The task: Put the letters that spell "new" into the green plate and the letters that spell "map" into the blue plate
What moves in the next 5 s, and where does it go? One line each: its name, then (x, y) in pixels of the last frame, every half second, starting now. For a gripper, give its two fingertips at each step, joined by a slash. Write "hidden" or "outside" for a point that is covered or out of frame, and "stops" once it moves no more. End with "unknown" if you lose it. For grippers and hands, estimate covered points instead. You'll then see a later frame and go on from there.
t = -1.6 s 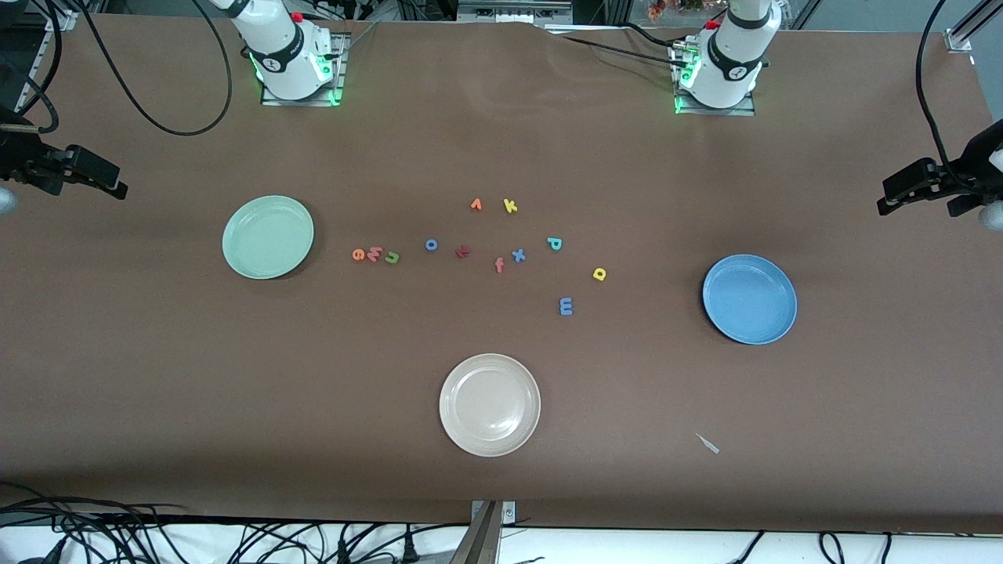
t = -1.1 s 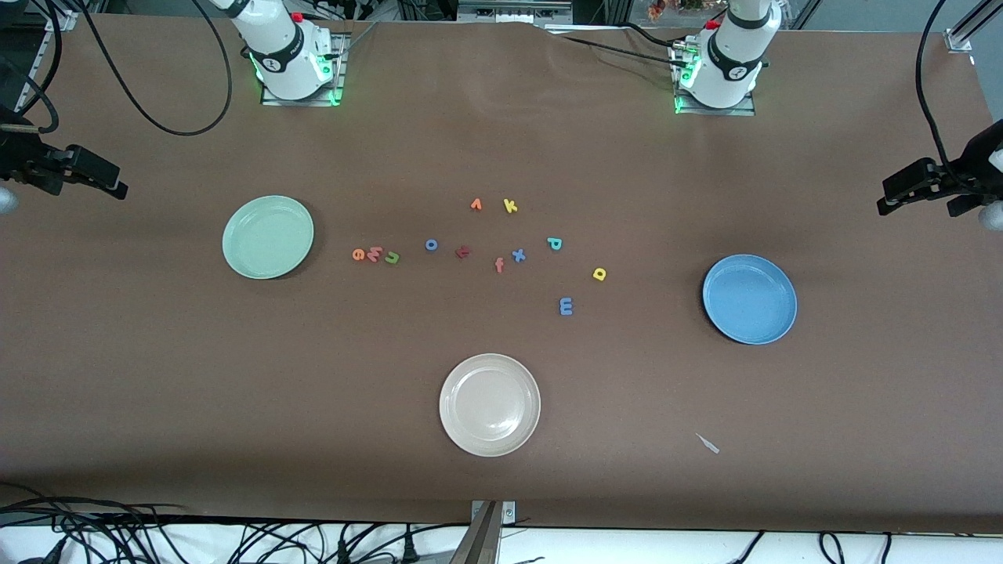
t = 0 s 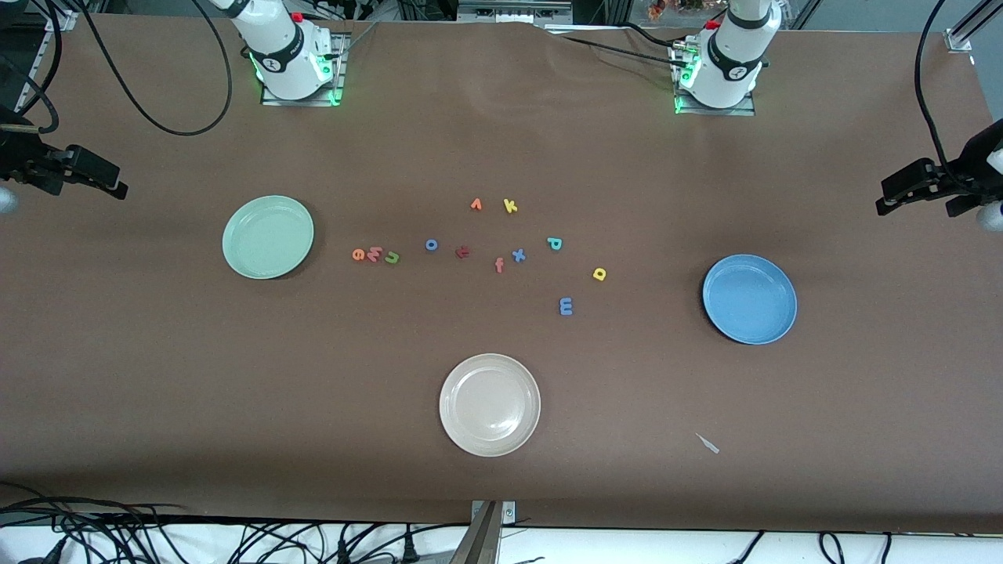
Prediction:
robot's left gripper: (880, 208)/(946, 210) (880, 209)/(945, 210) (880, 209)/(946, 210) (880, 209)/(946, 210) (880, 209)/(946, 210) (882, 209)/(947, 210) (882, 209)/(947, 210) (882, 208)/(947, 209) (878, 210)/(943, 211) (855, 215)/(919, 219) (804, 226)/(863, 234)
robot's right gripper: (62, 190)/(122, 193) (63, 190)/(122, 193) (63, 190)/(122, 193) (63, 190)/(122, 193) (63, 190)/(122, 193) (63, 190)/(122, 193) (63, 190)/(122, 193) (63, 190)/(122, 193) (64, 189)/(123, 193) (65, 187)/(124, 191) (83, 208)/(139, 213)

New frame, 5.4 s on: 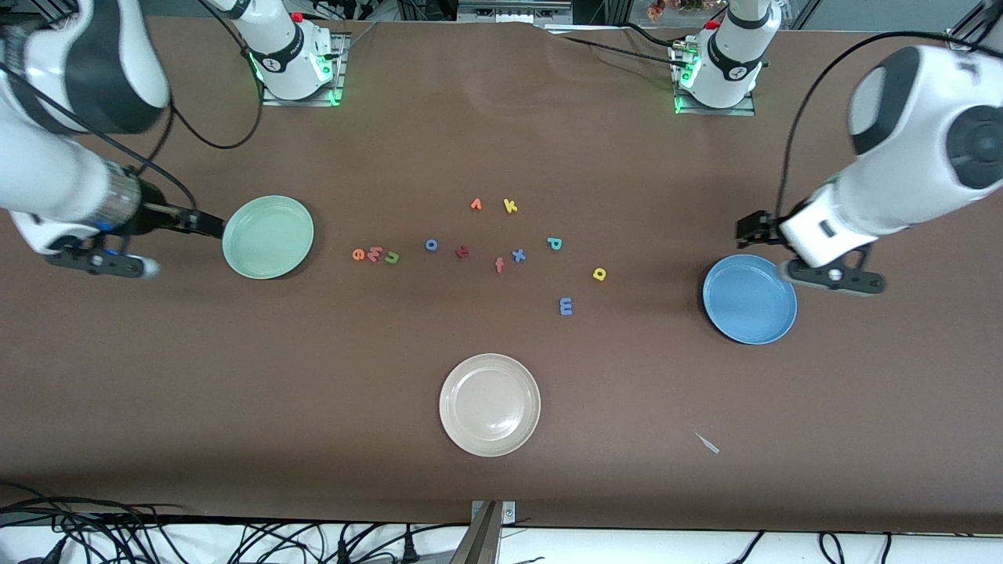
robot's left gripper: (741, 243)/(795, 253) (632, 245)/(680, 252) (581, 256)/(624, 259) (579, 263)/(619, 267) (581, 267)/(618, 270) (586, 269)/(613, 271) (587, 273)/(610, 274) (589, 274)/(605, 275) (591, 274)/(604, 275) (636, 290)/(650, 292) (707, 296)/(721, 301)
robot's right gripper: (166, 223)/(219, 233) (270, 234)/(310, 259) (327, 227)/(350, 259) (369, 223)/(381, 250) (389, 234)/(397, 262) (388, 239)/(395, 267) (390, 243)/(396, 267) (390, 254)/(393, 265) (388, 255)/(392, 266) (322, 240)/(329, 251) (254, 219)/(263, 228)

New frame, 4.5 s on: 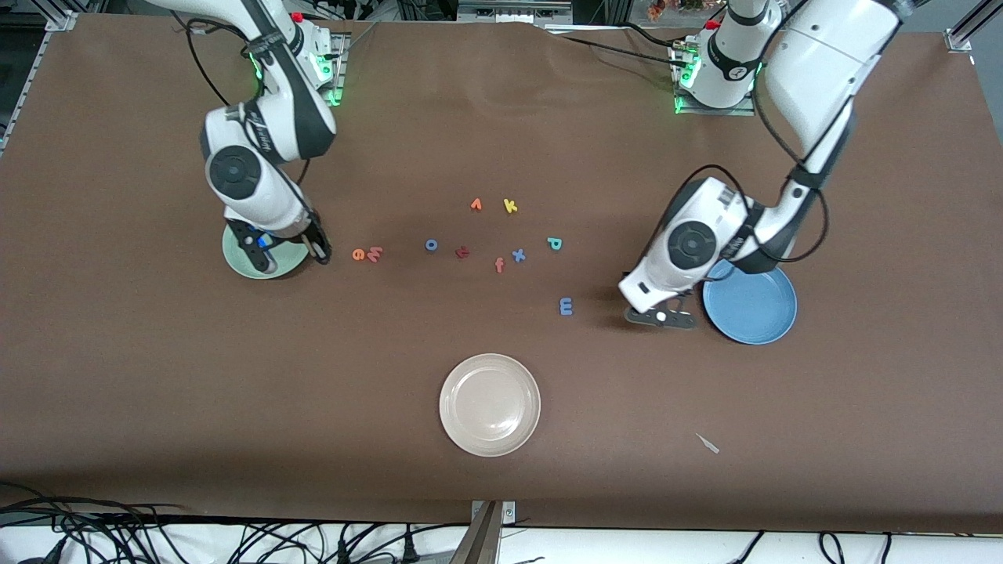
orange letter e: (359, 254) (359, 254) (359, 254) (359, 254) hidden hidden hidden hidden (327, 244) (279, 229) (282, 224)
robot's left gripper: (641, 291)/(655, 293) (710, 296)/(724, 301) (724, 293)/(751, 305) (652, 286)/(694, 294) (576, 255)/(616, 254) (542, 234)/(580, 227) (543, 242)/(574, 234) (545, 242)/(565, 237) (548, 243)/(559, 241) (564, 254)/(576, 251) (629, 265)/(642, 266)
robot's right gripper: (318, 238)/(325, 249) (254, 218)/(263, 227) (244, 215)/(265, 234) (291, 225)/(314, 256) (349, 238)/(364, 273) (348, 238)/(361, 271) (352, 247)/(360, 267) (355, 253)/(359, 264) (322, 243)/(327, 253) (256, 226)/(263, 235) (267, 214)/(280, 229)

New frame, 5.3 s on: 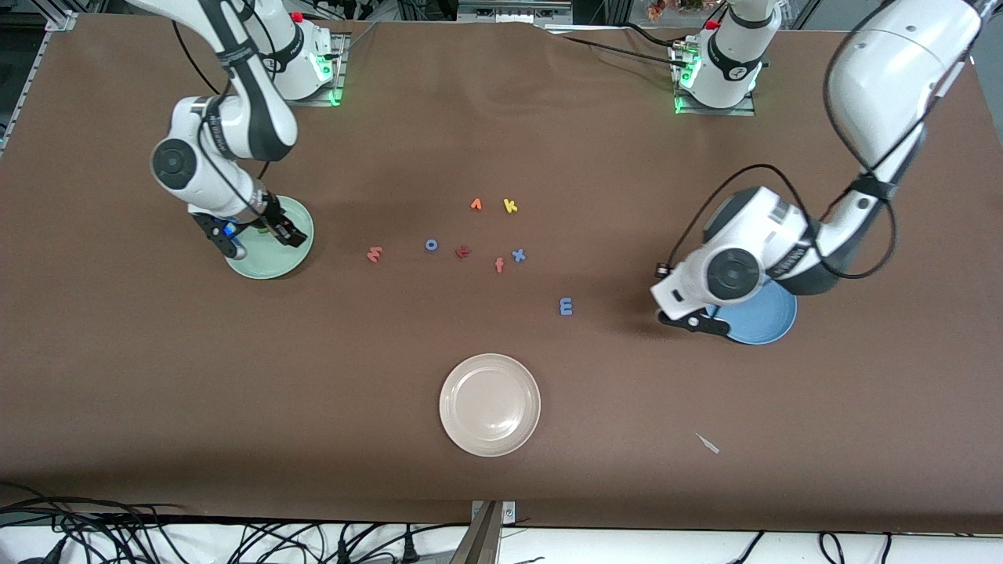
red letter w: (375, 254) (375, 254) (375, 254) (375, 254) hidden hidden hidden (281, 254) stops
robot's left gripper: (678, 276)/(692, 278) (743, 289)/(756, 295) (717, 285)/(751, 300) (609, 285)/(652, 290) (557, 285)/(597, 282) (548, 299)/(585, 295) (552, 305)/(579, 302) (560, 307)/(572, 306) (610, 307)/(622, 306) (693, 297)/(705, 300) (740, 299)/(752, 304)
robot's right gripper: (283, 215)/(303, 239) (340, 229)/(366, 251) (360, 239)/(385, 257) (367, 249)/(383, 259) (365, 252)/(374, 257) (278, 245)/(288, 249) (256, 242)/(280, 250) (221, 242)/(264, 253) (129, 215)/(186, 221) (71, 199)/(132, 203) (52, 182)/(113, 184)

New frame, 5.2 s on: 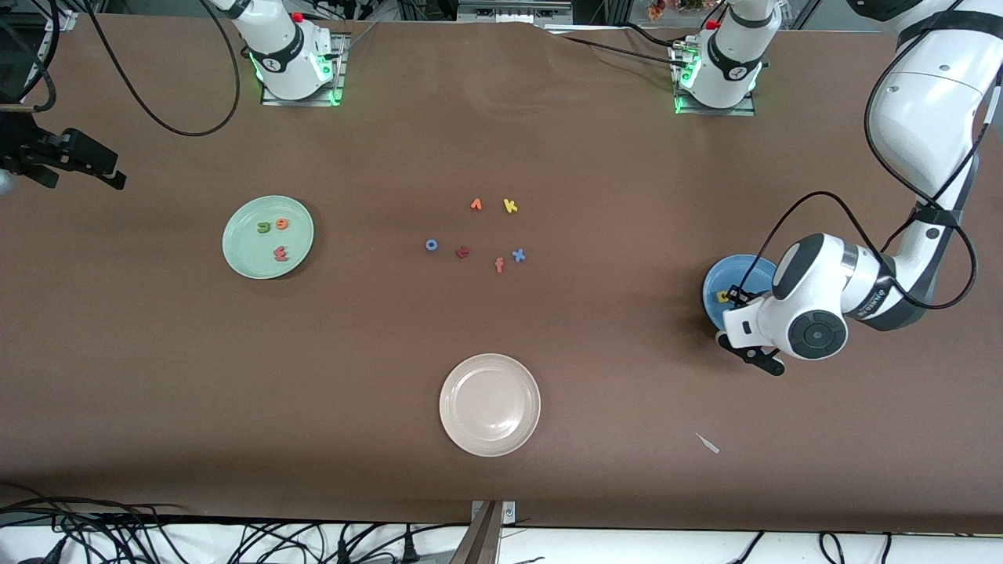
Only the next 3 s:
robot's left gripper: (741, 297)/(763, 309) (756, 295)/(799, 315) (784, 294)/(830, 309) (823, 284)/(871, 295) (839, 261)/(896, 265) (860, 213)/(929, 219) (857, 203)/(921, 209)
robot's right gripper: (58, 183)/(120, 184) (74, 187)/(134, 188) stops

